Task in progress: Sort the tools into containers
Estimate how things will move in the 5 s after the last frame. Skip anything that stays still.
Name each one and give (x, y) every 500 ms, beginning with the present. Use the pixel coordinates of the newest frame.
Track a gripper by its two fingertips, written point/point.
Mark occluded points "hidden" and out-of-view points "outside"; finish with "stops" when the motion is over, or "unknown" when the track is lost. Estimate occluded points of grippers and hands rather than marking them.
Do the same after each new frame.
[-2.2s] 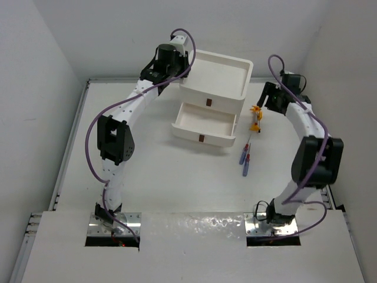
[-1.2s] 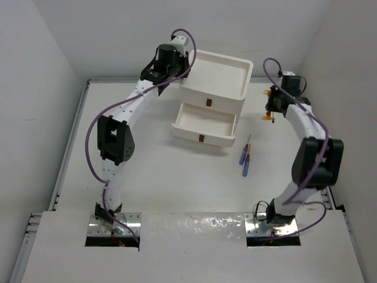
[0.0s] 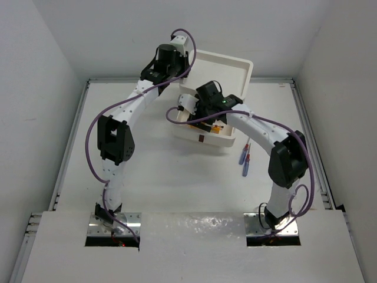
white middle drawer: (205, 125) (205, 125) (205, 124) (205, 119) (208, 110) (211, 103) (213, 100) (216, 100) stops
white bottom drawer: hidden hidden hidden hidden hidden (210, 114) (212, 112) (213, 111) (214, 111) stops
orange clamp: (206, 126) (205, 126) (205, 125) (207, 120) (209, 115) hidden hidden hidden hidden hidden hidden
robot's right gripper: (202, 126)/(207, 110) (201, 118)/(202, 117) (197, 144)/(197, 144) (201, 129)/(202, 129) (209, 116)/(210, 116) (212, 114)/(213, 114) (219, 111)/(219, 111) (215, 111)/(221, 112) (210, 124)/(219, 125) (211, 118)/(218, 119) (214, 117)/(215, 117)

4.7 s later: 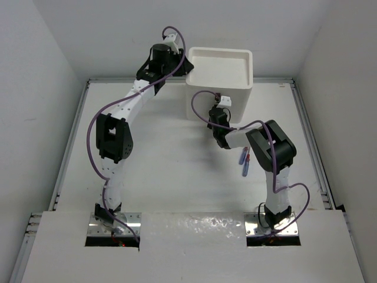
white bottom drawer: (216, 109) (216, 110) (214, 123) (212, 134) stops
blue and red screwdriver: (247, 162) (247, 162) (247, 162) (247, 162) (247, 162) (247, 162) hidden (211, 114) (211, 133) hidden hidden
robot's right gripper: (213, 117)/(215, 117) (214, 117)/(215, 117) (213, 135)/(213, 135) (208, 151)/(213, 149) (248, 137)/(249, 137) (245, 165)/(251, 167) (262, 165)/(264, 165) (217, 120)/(218, 118) (217, 133)/(224, 121) (249, 134)/(260, 136) (244, 154)/(253, 157)

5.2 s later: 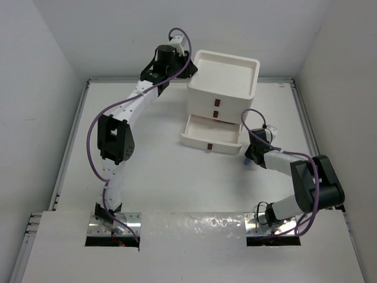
white drawer cabinet: (222, 91) (222, 91) (222, 91) (222, 91) (222, 91) (222, 91) (222, 91) (222, 91) (222, 91) (218, 91) (205, 91)
white middle drawer: (219, 104) (219, 104) (219, 104) (219, 104) (219, 104) (219, 104) (219, 104) (219, 104) (219, 104) (216, 105) (203, 105)
white bottom drawer: (212, 134) (212, 134) (212, 134) (212, 134) (212, 133) (213, 128) (216, 119) (217, 116) (217, 115) (213, 115) (201, 115)
blue and red screwdriver: (250, 150) (247, 120) (205, 135) (216, 138) (216, 138) (215, 133) hidden hidden hidden hidden hidden
robot's left gripper: (193, 70)/(196, 70) (193, 70)/(196, 70) (192, 70)/(196, 70) (192, 70)/(196, 70) (192, 70)/(196, 70) (192, 70)/(196, 70) (192, 69)/(196, 70) (192, 69)/(195, 70) (192, 68)/(196, 69) (173, 69)/(191, 72) (144, 74)/(163, 75)
robot's right gripper: (250, 154)/(252, 154) (243, 123)/(245, 123) (213, 130)/(215, 125) (214, 120)/(214, 120) (208, 152)/(208, 152) (210, 138)/(210, 138) (216, 123)/(216, 123) (223, 130)/(223, 130) (259, 147)/(273, 154) (270, 148)/(290, 159) (277, 152)/(297, 164)

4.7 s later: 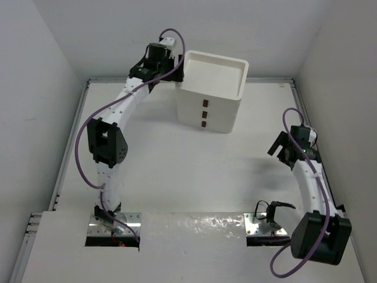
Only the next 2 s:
white drawer cabinet: (211, 91) (201, 91) (205, 93) (224, 97) (229, 98)
white middle drawer: (209, 105) (198, 105) (202, 106) (221, 110) (226, 111)
white bottom drawer: (207, 116) (197, 115) (201, 117) (219, 121) (223, 122)
robot's left gripper: (162, 71)/(180, 73) (151, 74)/(168, 76) (172, 78)/(181, 79) (195, 84)/(211, 86) (123, 41)/(149, 42)

